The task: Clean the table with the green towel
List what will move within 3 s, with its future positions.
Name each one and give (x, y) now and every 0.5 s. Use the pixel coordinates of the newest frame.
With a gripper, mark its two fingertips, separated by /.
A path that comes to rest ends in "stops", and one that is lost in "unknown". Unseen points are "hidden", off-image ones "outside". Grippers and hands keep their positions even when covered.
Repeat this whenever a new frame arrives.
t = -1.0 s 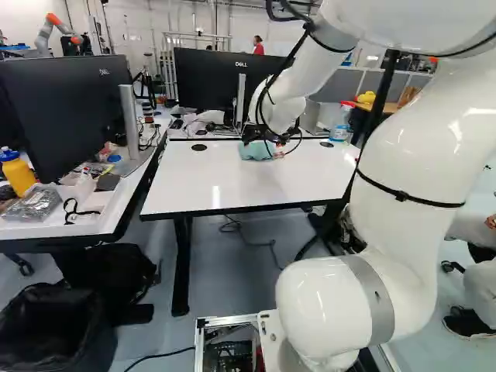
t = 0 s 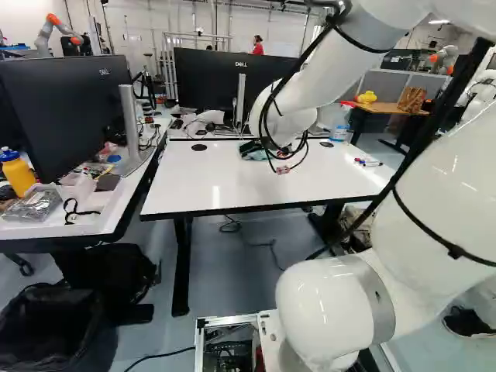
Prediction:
robot's right gripper: (245, 156)/(276, 156) (245, 157)/(276, 156) (246, 158)/(277, 157) (248, 160)/(279, 160) (250, 164)/(281, 163) (252, 167)/(285, 166) (254, 169)/(287, 169)

